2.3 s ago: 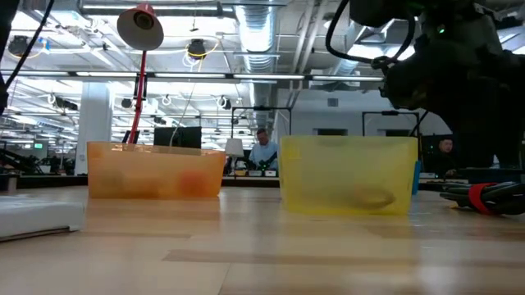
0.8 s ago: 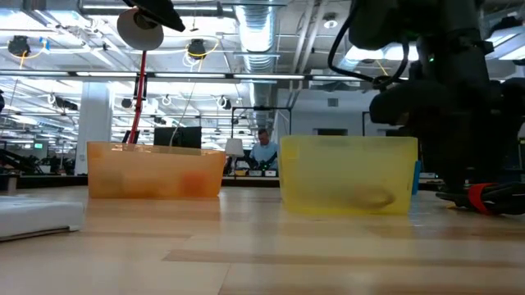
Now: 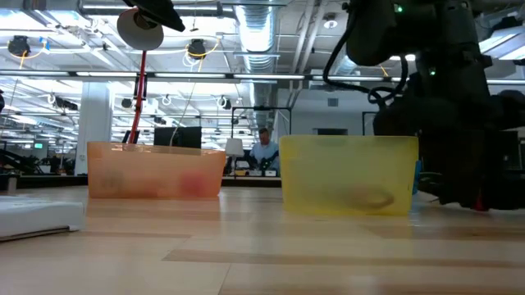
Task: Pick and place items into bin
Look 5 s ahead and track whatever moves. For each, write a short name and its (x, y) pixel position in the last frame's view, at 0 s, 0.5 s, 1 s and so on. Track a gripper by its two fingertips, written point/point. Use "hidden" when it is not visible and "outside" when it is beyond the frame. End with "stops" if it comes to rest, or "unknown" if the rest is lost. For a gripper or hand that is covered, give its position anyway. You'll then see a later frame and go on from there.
black cable bundle with red strap: (476, 193) (471, 137) (387, 75) (338, 102) (340, 168) (342, 184) (344, 189) stops
robot's left gripper: (184, 30)/(181, 25) (184, 30)/(181, 25) (184, 30)/(181, 25) (183, 31)/(180, 26) (183, 31)/(180, 26) (183, 31)/(180, 26) (176, 34)/(173, 28) (116, 50)/(105, 38) (74, 27)/(53, 11) (9, 77)/outside outside
robot's right gripper: (475, 218)/(486, 215) (471, 157)/(480, 156) (370, 89)/(377, 94) (319, 113)/(327, 117) (317, 173)/(324, 175) (306, 169)/(319, 174) (278, 135)/(292, 144) (240, 39)/(243, 60) outside/(214, 6) outside/(156, 3) outside

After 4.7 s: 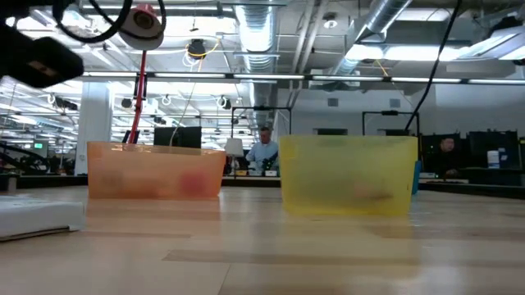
flat white box: (12, 217) (12, 217) (12, 217) (12, 217) (12, 217) (12, 217) (12, 217) (10, 219) (4, 220) (24, 223) (59, 225)
robot's left gripper: outside outside outside outside outside outside outside outside (76, 173)/(76, 173) outside outside
robot's right gripper: outside outside outside outside (51, 24)/(54, 10) outside (5, 154)/(13, 114) (76, 19)/(80, 18) outside outside outside

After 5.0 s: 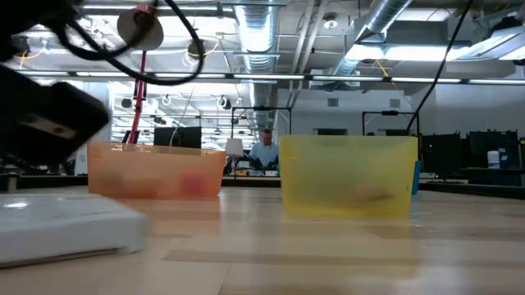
flat white box: (48, 226) (158, 212) (185, 206) (185, 206) (184, 203) (184, 199) (183, 195) (171, 170) (165, 143) (194, 85) (278, 32)
orange plastic bin: (155, 171) (155, 171) (155, 171) (155, 171) (155, 171) (152, 170) (151, 163) (153, 159) (147, 165) (142, 170) (140, 170)
robot's left gripper: outside (206, 185)/(206, 185) (205, 183)/(205, 183) (158, 166)/(158, 166) (152, 176)/(152, 176) (153, 198)/(153, 198) (150, 209)/(150, 209) (144, 195)/(144, 195) (145, 192)/(145, 192) (163, 108)/(163, 108) outside
robot's right gripper: outside outside outside (271, 144)/(261, 139) (260, 212)/(238, 184) (250, 223)/(234, 192) (242, 215)/(231, 190) (214, 192)/(208, 169) (196, 166)/(194, 151) (209, 157)/(208, 152) (283, 32)/(283, 29)

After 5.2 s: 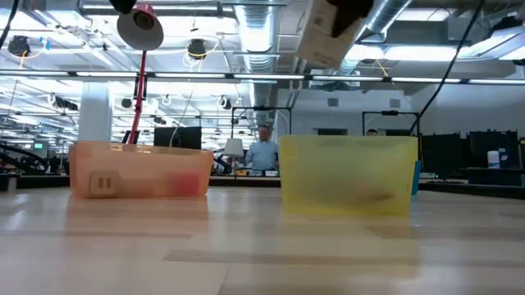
flat white box: (331, 26) (370, 116) hidden hidden hidden hidden hidden hidden hidden hidden hidden
robot's left gripper: outside (174, 7)/(174, 7) (175, 13)/(175, 13) (171, 21)/(171, 21) (169, 23)/(169, 23) (169, 23)/(169, 23) (170, 23)/(169, 23) (164, 13)/(164, 13) (127, 32)/(127, 32) (113, 68)/(113, 68) (115, 60)/(115, 60)
robot's right gripper: (333, 39)/(334, 37) (373, 113)/(375, 112) (380, 157)/(382, 156) (378, 161)/(381, 158) (382, 162)/(386, 158) (381, 162)/(389, 152) (359, 138)/(369, 130) (344, 115)/(353, 109) (353, 74)/(361, 72) (366, 40)/(369, 48) (386, 23)/(382, 42)

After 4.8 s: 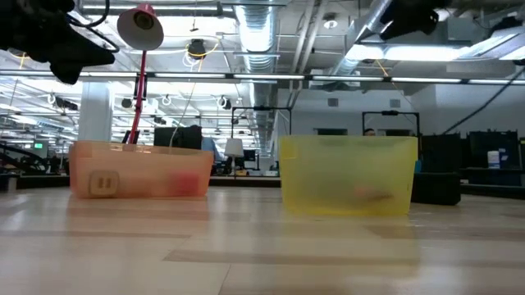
robot's left gripper: (113, 61)/(113, 61) (112, 59)/(112, 59) (112, 59)/(112, 59) (112, 59)/(112, 59) (112, 59)/(112, 59) (112, 59)/(112, 59) (112, 59)/(112, 59) (110, 68)/(110, 68) (105, 82)/(105, 82) (104, 88)/(104, 88) (104, 88)/(104, 88)
robot's right gripper: (381, 31)/(381, 44) (396, 43)/(388, 61) (412, 27)/(398, 50) (424, 19)/(406, 45) outside/(414, 20) (447, 11)/(422, 36) (465, 32)/(438, 52) (456, 45)/(433, 64) stops

